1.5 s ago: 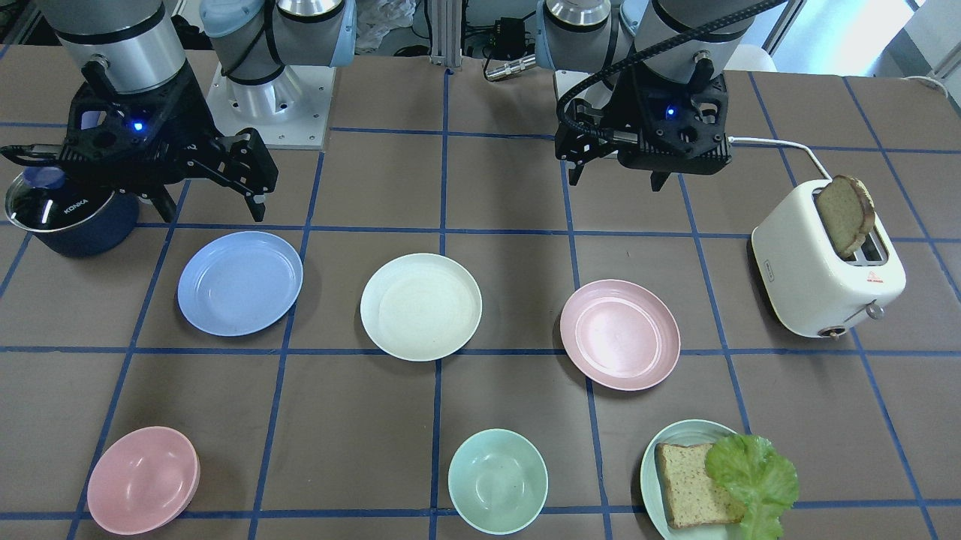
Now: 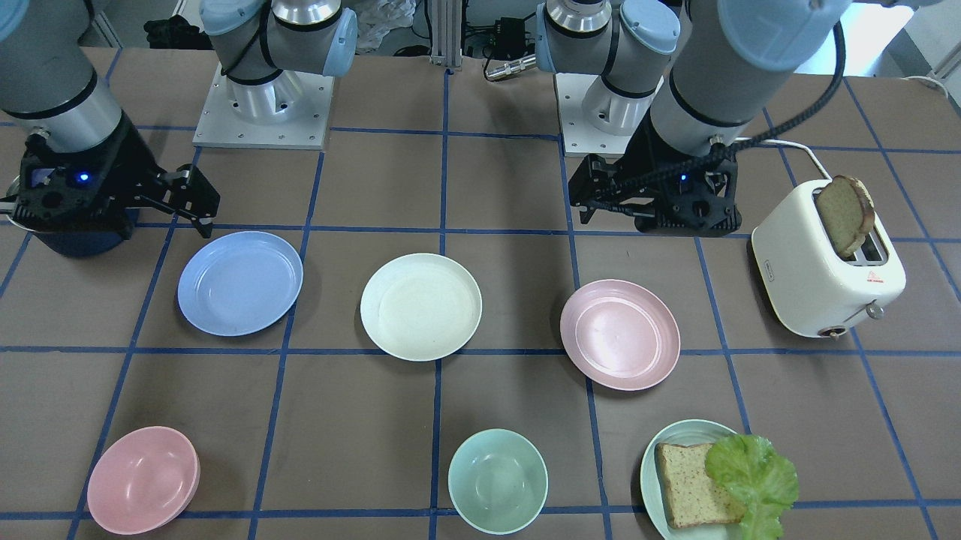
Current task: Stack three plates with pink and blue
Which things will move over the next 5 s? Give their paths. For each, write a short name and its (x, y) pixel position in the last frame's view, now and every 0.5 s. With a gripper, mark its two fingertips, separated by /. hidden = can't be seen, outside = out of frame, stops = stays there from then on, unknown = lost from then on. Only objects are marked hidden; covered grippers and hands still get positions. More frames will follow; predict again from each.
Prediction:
blue plate: (240, 282) (240, 282) (240, 282) (240, 282) (240, 282) (243, 282) (246, 283) (235, 294) (215, 295) (195, 295) (264, 295)
pink plate: (620, 333) (620, 333) (620, 335) (622, 341) (623, 347) (576, 329) (512, 306) (443, 291) (433, 299) (422, 306) (422, 306)
robot's left gripper: (655, 221)/(585, 219) (625, 308)/(567, 308) (598, 338)/(545, 337) (579, 344)/(545, 343) (565, 344)/(561, 344) (544, 339)/(540, 339) (449, 301)/(446, 302) (381, 295)/(378, 295) (374, 304)/(370, 304) (407, 291)/(356, 297) (506, 290)/(440, 298)
robot's right gripper: (207, 233)/(135, 234) (173, 249)/(113, 251) (178, 273)/(126, 273) (199, 283)/(152, 284) (212, 287)/(168, 289) (212, 288)/(174, 289) (199, 291)/(192, 291) (183, 293)/(180, 293) (145, 292)/(142, 292) (138, 289)/(135, 289) (194, 282)/(192, 282)

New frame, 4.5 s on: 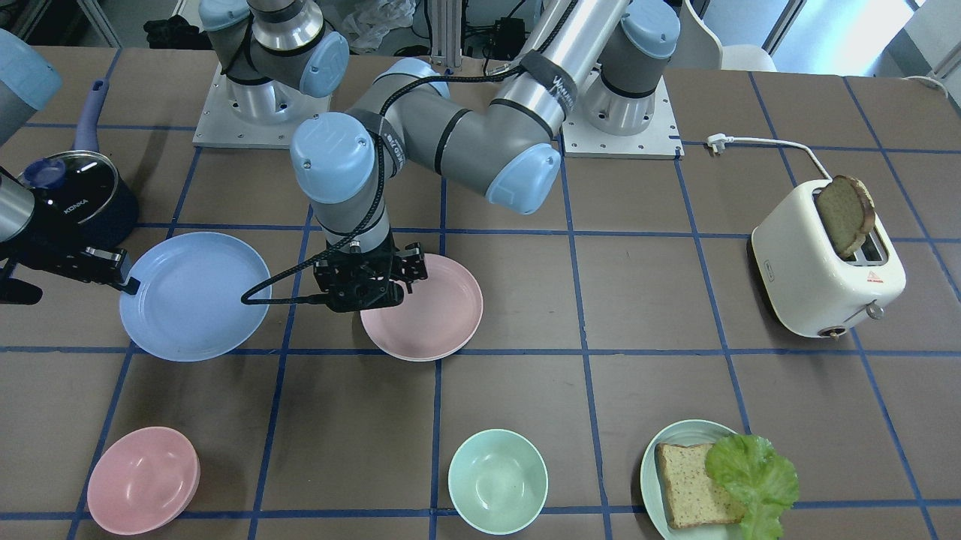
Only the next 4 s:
blue plate: (195, 295) (265, 295) (330, 296) (381, 299) (415, 302) stops
robot's left gripper: (407, 291)/(356, 297) (508, 290)/(441, 298) (608, 255)/(535, 261) (638, 232)/(564, 239) (675, 226)/(601, 236) (686, 235)/(610, 238) (685, 227)/(608, 228) (684, 223)/(608, 224) (686, 218)/(610, 218)
robot's right gripper: (138, 289)/(135, 289) (196, 282)/(193, 282) (283, 287)/(280, 287) (347, 286)/(344, 286) (362, 283)/(360, 283) (366, 288)/(350, 285) (318, 312)/(264, 302) (261, 277)/(188, 272) (254, 229)/(174, 230)

